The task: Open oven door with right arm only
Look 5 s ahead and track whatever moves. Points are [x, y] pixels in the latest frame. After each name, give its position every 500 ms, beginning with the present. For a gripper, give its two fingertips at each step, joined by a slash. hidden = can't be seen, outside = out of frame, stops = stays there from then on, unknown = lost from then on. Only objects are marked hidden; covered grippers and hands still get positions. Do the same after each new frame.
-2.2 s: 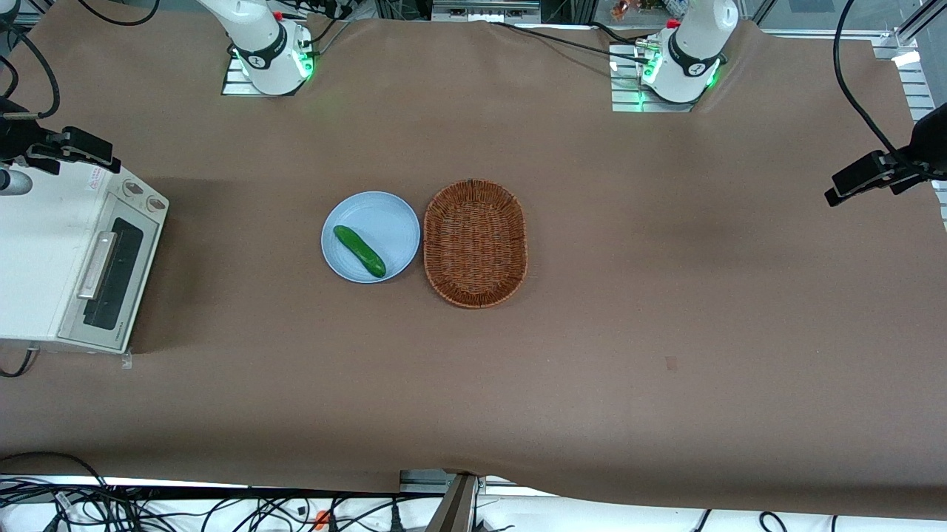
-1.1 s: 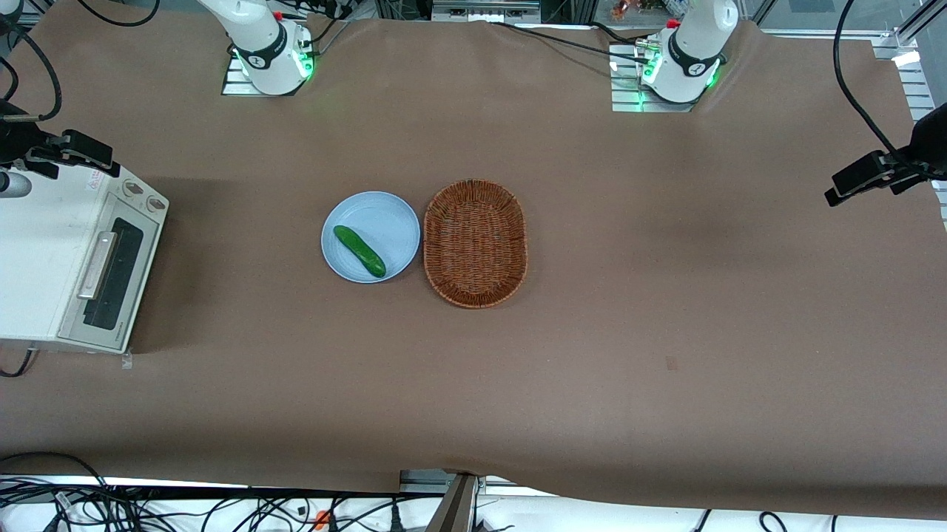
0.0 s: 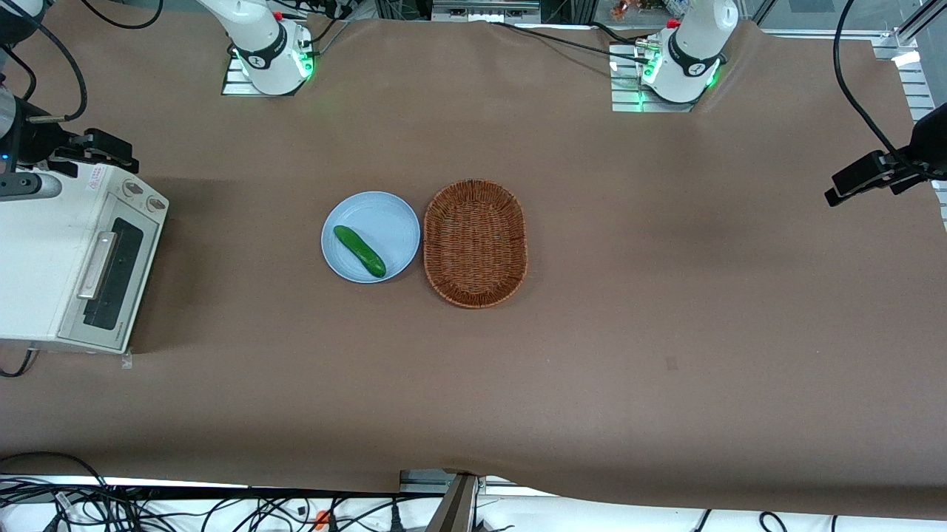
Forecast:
gripper: [80, 173]/[135, 169] [112, 177]/[150, 173] [130, 174]/[131, 174] [152, 228]/[153, 228] [121, 252]/[121, 253] [106, 252]/[107, 252] [97, 256]/[97, 256] [97, 259]/[97, 259] [97, 260]/[98, 260] [111, 262]/[112, 262] [140, 266]/[141, 266]

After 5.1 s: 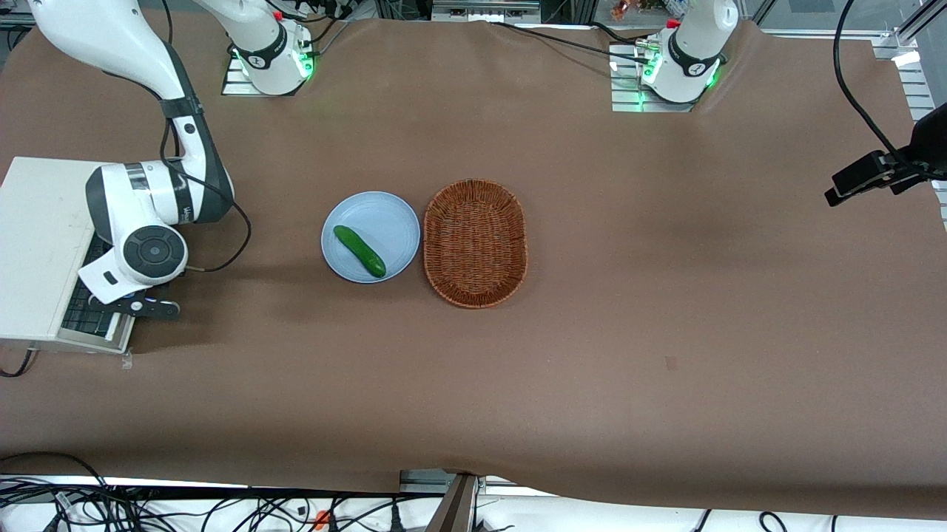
toaster oven door: [124, 275] [138, 276] [152, 278] [164, 282] [172, 286] stops
gripper: [144, 266]/[144, 266] [163, 271]/[163, 271] [186, 278]/[187, 278] [205, 285]/[205, 285] [215, 287]/[216, 287] [234, 279]/[234, 279] [226, 278]/[237, 280] [131, 204]/[181, 203] [64, 163]/[121, 159] [78, 166]/[131, 162] unknown

